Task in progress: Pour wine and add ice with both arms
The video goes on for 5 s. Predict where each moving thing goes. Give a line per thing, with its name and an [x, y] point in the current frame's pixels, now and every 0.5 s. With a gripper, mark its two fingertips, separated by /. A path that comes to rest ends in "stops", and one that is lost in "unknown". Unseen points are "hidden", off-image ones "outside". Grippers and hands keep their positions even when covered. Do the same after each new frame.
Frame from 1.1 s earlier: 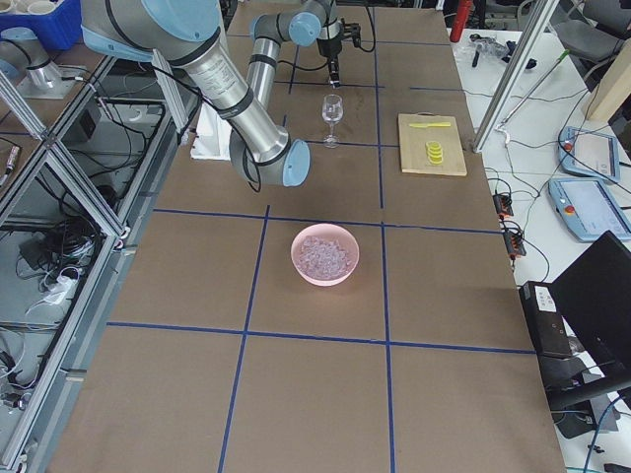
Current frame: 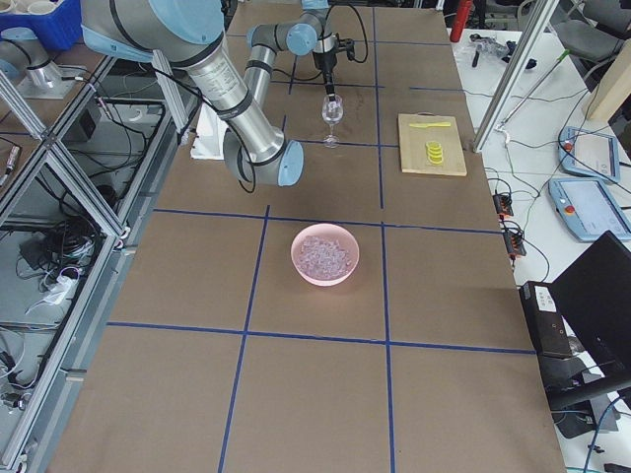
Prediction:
robot's right gripper: [332, 96]/[332, 102] [331, 85]/[332, 99] [348, 102]/[353, 117] [370, 145]/[381, 162] [369, 204]/[384, 226] [353, 271]/[360, 301] [341, 302]/[344, 336] [338, 304]/[340, 339] [340, 301]/[342, 336] stops

